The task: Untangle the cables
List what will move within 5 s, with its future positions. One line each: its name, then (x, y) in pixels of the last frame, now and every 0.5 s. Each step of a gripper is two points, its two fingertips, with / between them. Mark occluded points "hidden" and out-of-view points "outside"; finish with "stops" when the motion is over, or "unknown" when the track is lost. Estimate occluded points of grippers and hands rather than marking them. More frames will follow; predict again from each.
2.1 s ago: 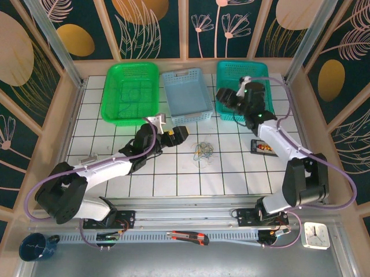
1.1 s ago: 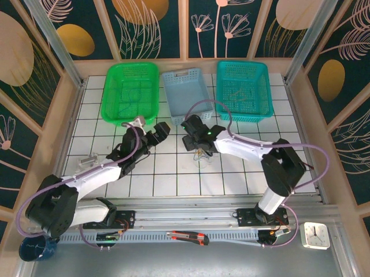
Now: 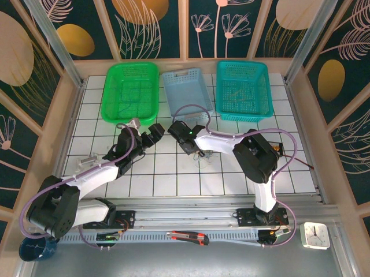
robot's left gripper: (150, 136)/(162, 127) (149, 136)/(161, 127) (152, 136)/(164, 128) (157, 134)/(168, 126) (158, 134)/(169, 127) (159, 135)/(170, 128) (158, 136)/(170, 129) (158, 135)/(169, 128) (175, 136)/(187, 135) (187, 145)/(199, 150) (189, 142)/(199, 148)
robot's right gripper: (191, 146)/(200, 139) (195, 142)/(195, 142) (194, 129)/(194, 129) (195, 133)/(203, 129) (195, 143)/(204, 137) (196, 145)/(205, 139) (201, 136)/(201, 136) (195, 134)/(202, 130) (203, 137)/(213, 135) (214, 135)/(222, 137) (211, 137)/(219, 139)

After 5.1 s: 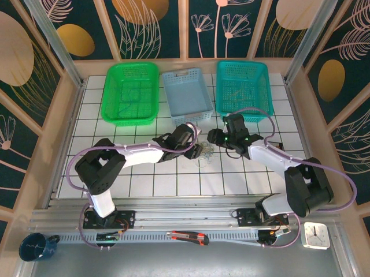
yellow cable: (202, 151) (201, 150) (200, 148) (196, 141) (192, 133) (190, 130) (191, 129) (191, 129) (192, 123) (190, 119) (188, 118)
blue cable: (203, 151) (203, 152) (202, 151) (199, 146) (196, 141) (195, 139) (195, 140) (195, 140) (196, 144) (195, 149) (195, 150)
robot's left gripper: (189, 143)/(199, 149) (193, 146)/(195, 148) (194, 144)/(194, 144) (191, 135)/(191, 135) (182, 127)/(182, 127) (183, 126)/(183, 126) (185, 128)/(185, 128) (187, 128)/(187, 128) (186, 124)/(186, 124) (184, 121)/(184, 121) (181, 120)/(181, 120)
robot's right gripper: (210, 137)/(217, 139) (206, 139)/(214, 141) (208, 145)/(215, 148) (208, 149)/(215, 151) (208, 150)/(215, 152) (208, 149)/(215, 151) (201, 139)/(210, 139) (187, 141)/(195, 140) (193, 148)/(193, 148) (197, 133)/(205, 133) (207, 119)/(215, 121)

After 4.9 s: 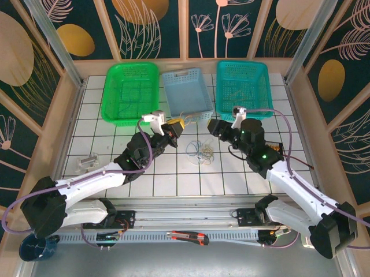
yellow cable: (188, 118) (188, 118) (188, 118) (187, 119) (187, 119) (187, 119) (188, 119) (190, 119) (194, 118) (198, 117) (199, 117)
robot's left gripper: (181, 120)/(182, 120) (181, 120)/(181, 121) (181, 121)/(181, 121) (181, 120)/(181, 121) (181, 121)/(181, 121) (181, 121)/(181, 121) (181, 121)/(181, 121) (181, 121)/(181, 121) (181, 125)/(182, 125) (175, 126)/(187, 131) (177, 126)/(190, 134)
robot's right gripper: (209, 121)/(217, 123) (193, 116)/(200, 118) (192, 117)/(196, 118) (194, 118)/(197, 119) (194, 121)/(198, 122) (194, 120)/(199, 122) (191, 123)/(196, 124) (196, 124)/(196, 124) (205, 108)/(206, 108) (207, 100)/(207, 100) (209, 98)/(209, 98)

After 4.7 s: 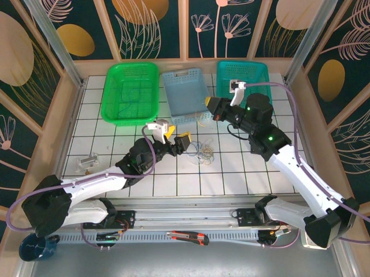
yellow cable: (200, 117) (198, 117) (197, 117) (195, 117) (197, 115) (202, 110) (218, 98) (235, 95) (240, 97) stops
robot's left gripper: (175, 127)/(189, 133) (178, 125)/(190, 131) (189, 124)/(197, 130) (192, 122)/(198, 127) (196, 125)/(196, 125) (188, 136)/(188, 136) (179, 132)/(187, 136) (167, 129)/(179, 132) (176, 121)/(190, 123) (176, 123)/(190, 123) (171, 125)/(186, 123)
robot's right gripper: (207, 99)/(207, 99) (208, 98)/(208, 98) (206, 99)/(206, 99) (201, 104)/(201, 104) (201, 103)/(201, 103) (226, 82)/(226, 82) (233, 76)/(233, 76) (252, 69)/(252, 69) (248, 66)/(256, 72) (222, 94)/(231, 98) (203, 136)/(211, 137)

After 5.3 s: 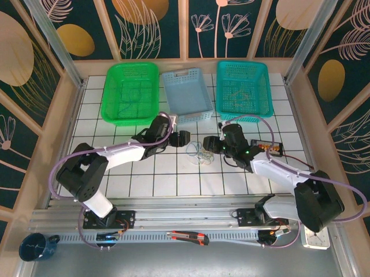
blue cable: (195, 150) (195, 150) (195, 150) (196, 150) (196, 146) (197, 138) (198, 132) (199, 131) (200, 128) (200, 117) (197, 108)
yellow cable: (206, 155) (206, 155) (206, 155) (206, 155) (206, 154) (203, 151) (201, 146) (200, 146) (201, 146) (202, 148) (203, 149)
white cable: (201, 152) (201, 152) (201, 152) (201, 152) (201, 152) (199, 149) (197, 144) (197, 144) (199, 144) (202, 146) (203, 148)
robot's left gripper: (175, 134)/(188, 135) (181, 139)/(190, 140) (185, 139)/(195, 142) (189, 142)/(193, 143) (191, 140)/(191, 140) (191, 126)/(191, 126) (194, 122)/(194, 122) (197, 121)/(197, 121) (200, 118)/(200, 118) (198, 99)/(198, 99) (194, 89)/(194, 89)
robot's right gripper: (205, 141)/(214, 142) (211, 148)/(219, 149) (208, 149)/(216, 150) (207, 147)/(214, 148) (203, 144)/(210, 145) (202, 147)/(208, 149) (203, 151)/(209, 152) (202, 144)/(210, 144) (197, 135)/(203, 134) (199, 140)/(203, 141) (197, 145)/(203, 146)

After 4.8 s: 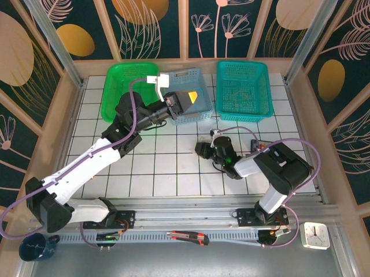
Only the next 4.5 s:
blue cable: (198, 108) (195, 108) (190, 114) (187, 119) (187, 119) (187, 120) (186, 120) (186, 120) (188, 110) (187, 105)
robot's left gripper: (196, 93)/(196, 93) (192, 89)/(192, 89) (184, 104)/(184, 104) (179, 111)/(179, 111) (178, 111)/(178, 111) (177, 111)/(178, 111) (177, 110)/(177, 110) (177, 115)/(177, 115) (170, 123)/(180, 124) (170, 129)/(184, 134)
robot's right gripper: (197, 145)/(203, 145) (197, 144)/(204, 145) (207, 131)/(214, 133) (206, 117)/(214, 119) (197, 116)/(202, 120) (191, 117)/(195, 121) (189, 117)/(190, 119) (193, 102)/(193, 102) (198, 83)/(198, 83) (196, 83)/(196, 83)

